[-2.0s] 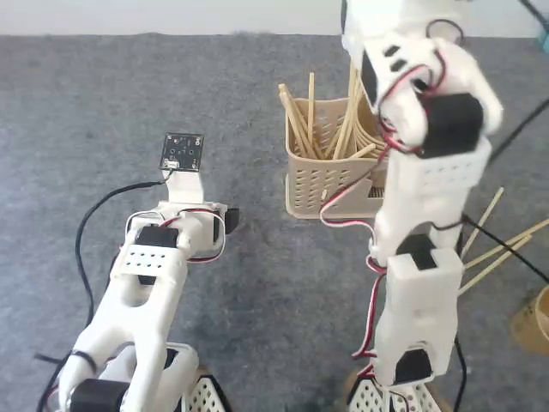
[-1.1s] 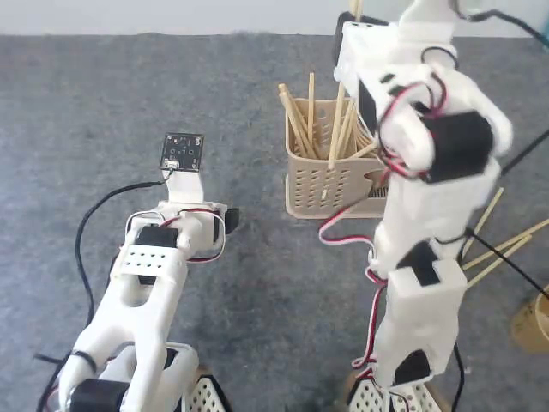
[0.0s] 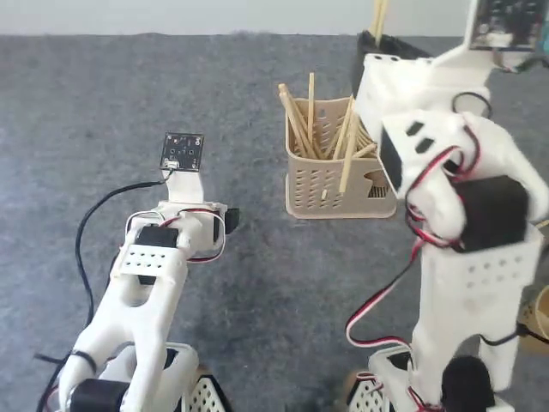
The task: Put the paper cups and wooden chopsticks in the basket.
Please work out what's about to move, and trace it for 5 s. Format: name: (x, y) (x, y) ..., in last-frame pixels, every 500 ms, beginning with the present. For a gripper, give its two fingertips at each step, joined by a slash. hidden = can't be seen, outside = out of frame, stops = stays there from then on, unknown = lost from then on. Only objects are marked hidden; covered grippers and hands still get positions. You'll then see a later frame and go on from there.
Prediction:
wooden chopstick: (361, 92) (337, 88) (348, 86) (355, 89) stops
wooden chopstick: (359, 89) (336, 88) (345, 97) (344, 121) (341, 134) stops
wooden chopstick: hidden (468, 245) (468, 245) (468, 245) (468, 245) (468, 245) (468, 245) (468, 245) (468, 245) (468, 245) (486, 216)
right gripper: (365, 31)/(383, 35) (344, 19)/(359, 21) (342, 62)/(362, 59) (355, 88)/(387, 83) (386, 135)/(424, 134) (422, 203)/(457, 209) (451, 258)/(484, 270) (449, 261)/(480, 275) (455, 242)/(483, 257) (468, 230)/(481, 238) (494, 194)/(504, 201)

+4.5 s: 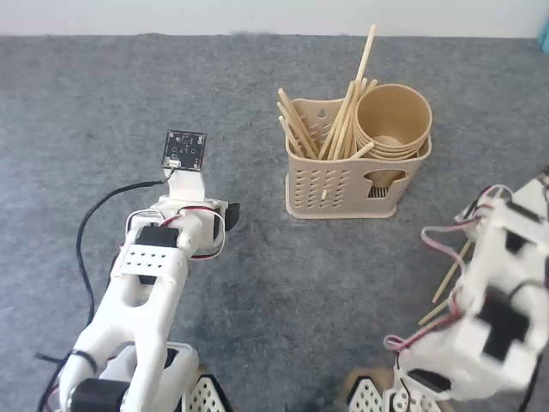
wooden chopstick: (468, 245) (486, 216) (503, 187) (520, 158) (432, 75) (370, 64) (349, 92) (344, 113) (339, 135) (337, 143) (337, 143)
left gripper: (196, 208)/(238, 209) (196, 208)/(238, 209) (196, 208)/(238, 209) (196, 208)/(238, 209) (196, 208)/(238, 209) (196, 208)/(238, 209) (196, 207)/(238, 208) (196, 205)/(238, 206) (196, 204)/(238, 205) (210, 210)/(250, 216) (232, 222)/(269, 235)
right gripper: (468, 230)/(481, 238) (494, 194)/(504, 201) (520, 157)/(526, 164) (546, 121)/(547, 127) (454, 35)/(465, 36) (384, 7)/(397, 9) (384, 56)/(401, 62) (422, 130)/(447, 141) (459, 204)/(493, 220) (492, 266)/(524, 285) (521, 319)/(545, 342)

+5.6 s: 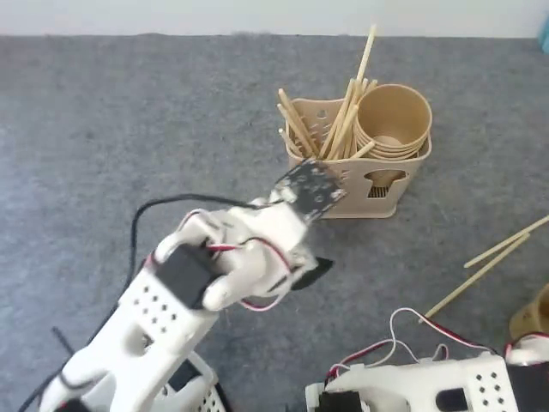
brown paper cup: (541, 321) (543, 318) (546, 315) (546, 300) hidden (496, 61) (447, 70) (410, 83) (404, 97) (397, 110) (394, 116)
left gripper: (300, 239)/(334, 262) (290, 219)/(323, 240) (279, 200)/(313, 219) (249, 211)/(284, 225) (223, 221)/(260, 231) (218, 219)/(256, 226) (217, 219)/(255, 226) (216, 220)/(254, 227) (216, 220)/(254, 227) (216, 220)/(254, 227) (211, 226)/(248, 233)
right gripper: (534, 330)/(547, 345) (538, 328)/(547, 340) (541, 327)/(547, 336) (547, 310)/(547, 317) outside (503, 78)/(512, 82) (457, 81)/(466, 84) (423, 91)/(434, 94) (418, 104)/(432, 109) (413, 117)/(430, 124) (499, 191)/(528, 208)

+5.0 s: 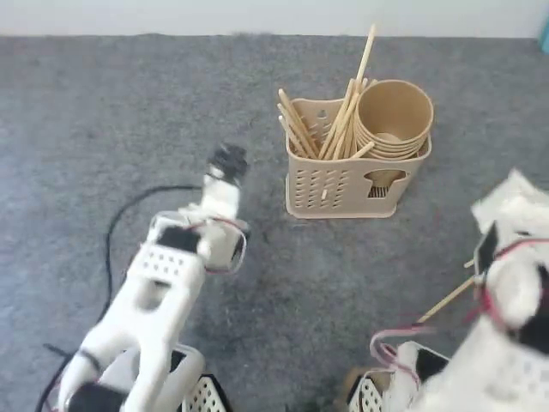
left gripper: (211, 227)/(247, 233) (278, 262)/(304, 281) (345, 285)/(365, 313) (404, 278)/(423, 306) (432, 280)/(451, 307) (439, 282)/(456, 309) (442, 282)/(459, 308) (438, 282)/(454, 308) (439, 288)/(452, 311) (443, 296)/(451, 309) (437, 293)/(442, 300)

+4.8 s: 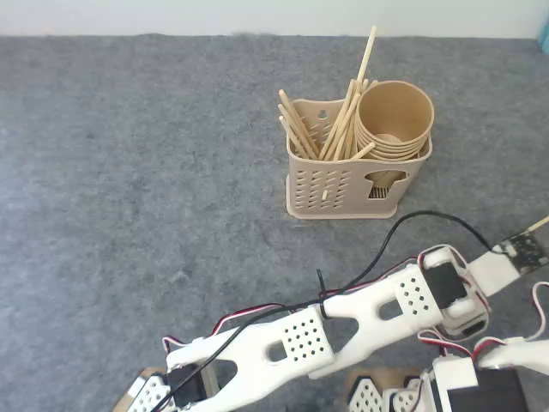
wooden chopstick: hidden hidden hidden hidden (353, 300) (353, 300) (353, 300) (353, 300) (356, 302) (365, 293) (363, 283)
left gripper: (444, 298)/(449, 305) (429, 288)/(434, 295) (413, 279)/(418, 286) (397, 270)/(402, 276) (355, 270)/(361, 276) (365, 272)/(383, 294) (369, 266)/(386, 288) (372, 264)/(388, 286) (374, 278)/(384, 294) (384, 282)/(388, 290) (386, 272)/(389, 279)

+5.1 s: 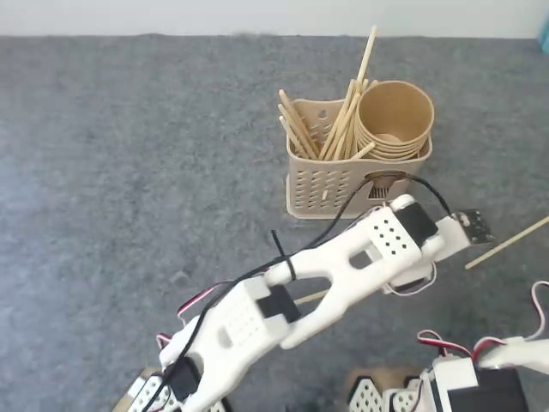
wooden chopstick: (362, 281) hidden hidden (307, 73) (317, 96) (334, 134) stops
wooden chopstick: (520, 234) (520, 234) (520, 234) (520, 234) (520, 234) (520, 234) (520, 234) (520, 234) (520, 234) (513, 215) (538, 175)
left gripper: (386, 270)/(389, 276) (365, 263)/(370, 270) (340, 190)/(348, 195) (314, 71)/(325, 75) (307, 45)/(327, 54) (312, 81)/(347, 100) (262, 140)/(294, 153) (211, 199)/(241, 205) (215, 201)/(244, 207) (215, 202)/(244, 208) (202, 201)/(231, 205)

